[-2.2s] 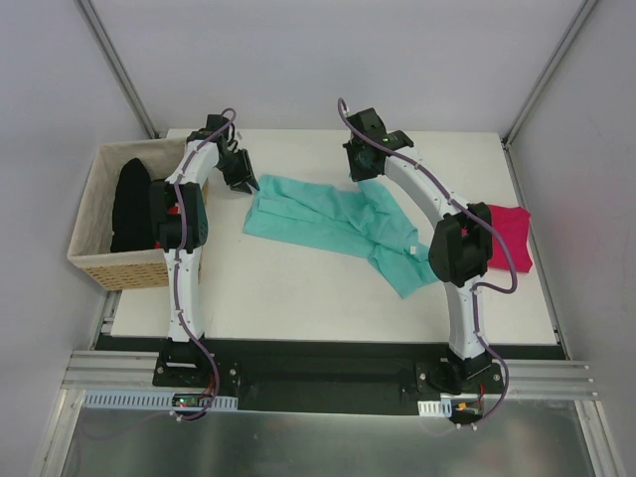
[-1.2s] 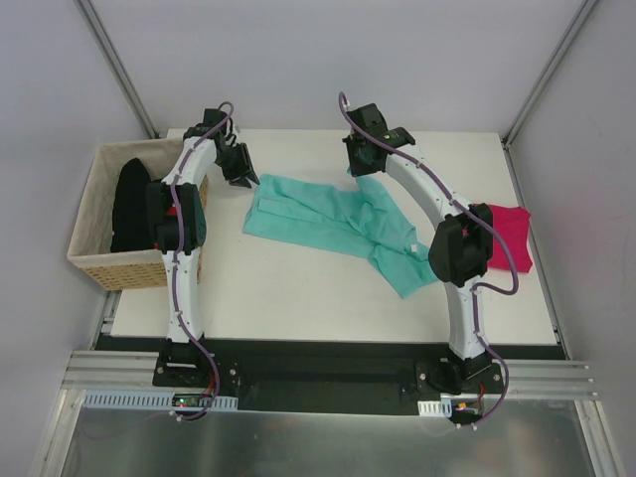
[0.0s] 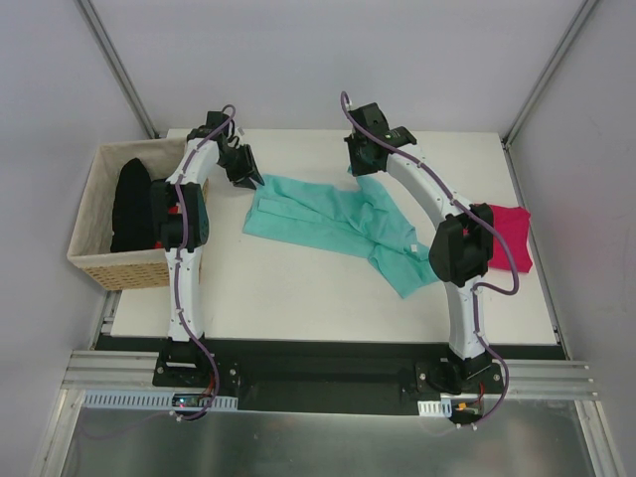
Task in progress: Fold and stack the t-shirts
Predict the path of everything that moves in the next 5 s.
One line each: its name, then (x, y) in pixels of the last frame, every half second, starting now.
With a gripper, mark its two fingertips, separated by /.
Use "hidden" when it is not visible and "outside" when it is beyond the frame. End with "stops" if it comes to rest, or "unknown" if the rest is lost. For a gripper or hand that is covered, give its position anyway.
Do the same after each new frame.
teal t-shirt: (345, 226) (345, 226) (345, 226) (345, 226) (345, 226) (346, 225) (347, 225) (351, 223) (356, 220) stops
robot's left gripper: (256, 186)/(263, 182) (257, 186)/(264, 182) (258, 191)/(265, 187) (259, 192)/(266, 187) (262, 190)/(262, 190) (243, 188)/(244, 188) (243, 187)/(243, 187) (241, 188)/(241, 187) (239, 191)/(239, 191) (242, 195)/(245, 193) (258, 204)/(263, 201)
robot's right gripper: (358, 172)/(358, 172) (358, 172)/(358, 172) (359, 172)/(359, 172) (360, 172)/(360, 172) (361, 172)/(361, 172) (363, 163)/(363, 163) (377, 163)/(377, 163) (395, 163)/(395, 163) (402, 152)/(404, 152) (395, 154)/(417, 151) (392, 136)/(415, 133)

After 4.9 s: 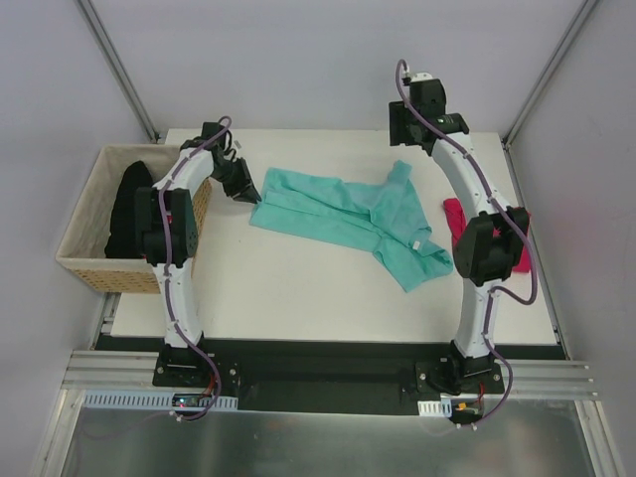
robot's left gripper: (257, 200)/(260, 198) (255, 212)/(260, 210) (257, 218)/(258, 217) (250, 238)/(251, 238) (242, 252)/(242, 252) (240, 252)/(241, 251) (240, 244)/(241, 244) stops
robot's right gripper: (395, 138)/(419, 136) (395, 127)/(421, 124) (401, 115)/(429, 113) (397, 116)/(424, 115) (389, 156)/(401, 156) (391, 177)/(396, 177) (384, 194)/(384, 194) (387, 190)/(387, 190) (403, 188)/(403, 188) (416, 175)/(416, 175) (400, 170)/(400, 170)

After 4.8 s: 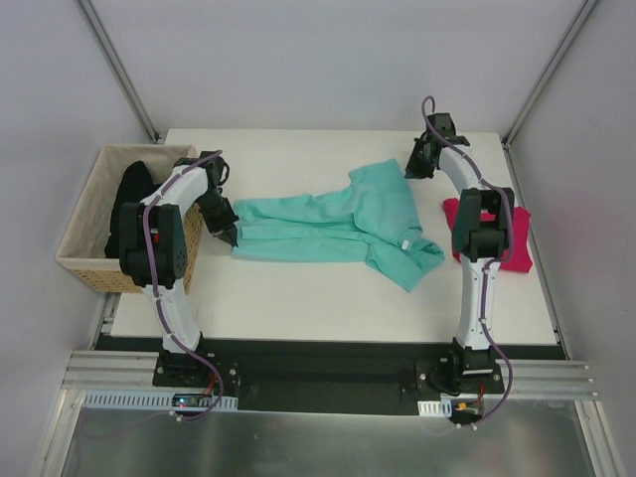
robot's left gripper: (236, 246)/(237, 245) (236, 240)/(237, 239) (236, 238)/(237, 237) (238, 237)/(239, 237) (237, 234)/(238, 233) (237, 230)/(237, 229) (235, 231)/(236, 230) (234, 229)/(235, 229) (234, 230)/(235, 229) (236, 229)/(237, 228) (241, 234)/(241, 234)
robot's right gripper: (406, 176)/(406, 176) (390, 176)/(390, 176) (389, 203)/(389, 203) (389, 203)/(389, 203) (387, 204)/(387, 204) (394, 197)/(394, 197) (399, 194)/(399, 194) (415, 183)/(415, 183) (411, 178)/(413, 179) (406, 172)/(416, 179) (412, 147)/(424, 153)

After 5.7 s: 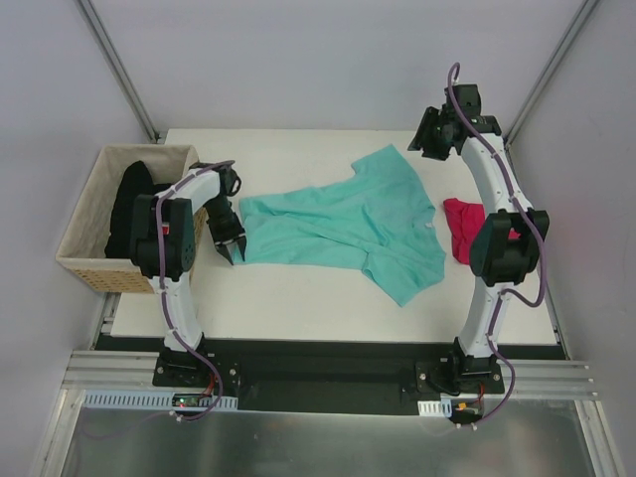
robot's left gripper: (234, 263)/(243, 260) (238, 251)/(247, 248) (241, 224)/(250, 220) stops
robot's right gripper: (410, 149)/(423, 154) (389, 188)/(402, 193) (380, 229)/(395, 230) (363, 253)/(378, 253) (365, 269)/(380, 270) (360, 269)/(372, 269) (365, 268)/(366, 268) (377, 263)/(377, 263) (380, 244)/(380, 244) (382, 237)/(397, 235) (374, 252)/(391, 249)

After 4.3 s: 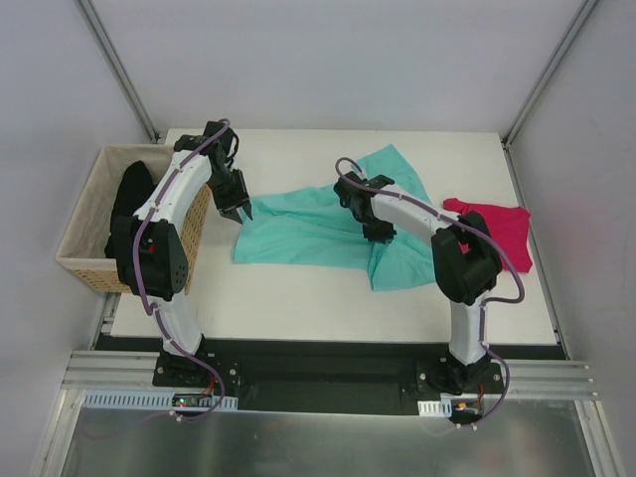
robot's right gripper: (385, 241)/(390, 240) (382, 242)/(399, 240) (370, 275)/(385, 273) (365, 282)/(380, 282) (366, 289)/(379, 290) (370, 289)/(381, 290) (380, 290)/(380, 290) (390, 278)/(390, 278) (403, 250)/(403, 250) (418, 232)/(418, 232) (425, 215)/(425, 215)

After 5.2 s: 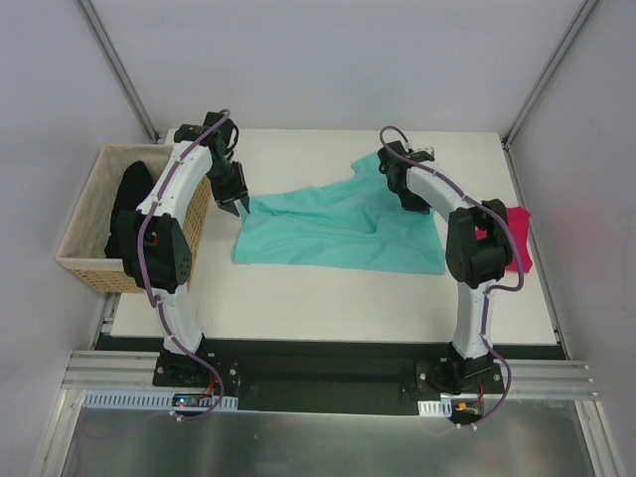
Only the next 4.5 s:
robot's left gripper: (240, 214)/(248, 211) (239, 216)/(248, 213) (240, 228)/(249, 225) (245, 245)/(253, 243) (244, 262)/(250, 260) (242, 271)/(248, 269) (240, 229)/(252, 224) (246, 218)/(256, 214) (249, 208)/(259, 203) (248, 206)/(258, 201)
robot's right gripper: (428, 211)/(429, 211) (425, 208)/(440, 208) (418, 189)/(436, 190) (406, 182)/(424, 182) (410, 165)/(430, 167) (380, 180)/(394, 180) (376, 181)/(392, 180) (386, 183)/(402, 183) (402, 182)/(414, 183) (415, 189)/(421, 191)

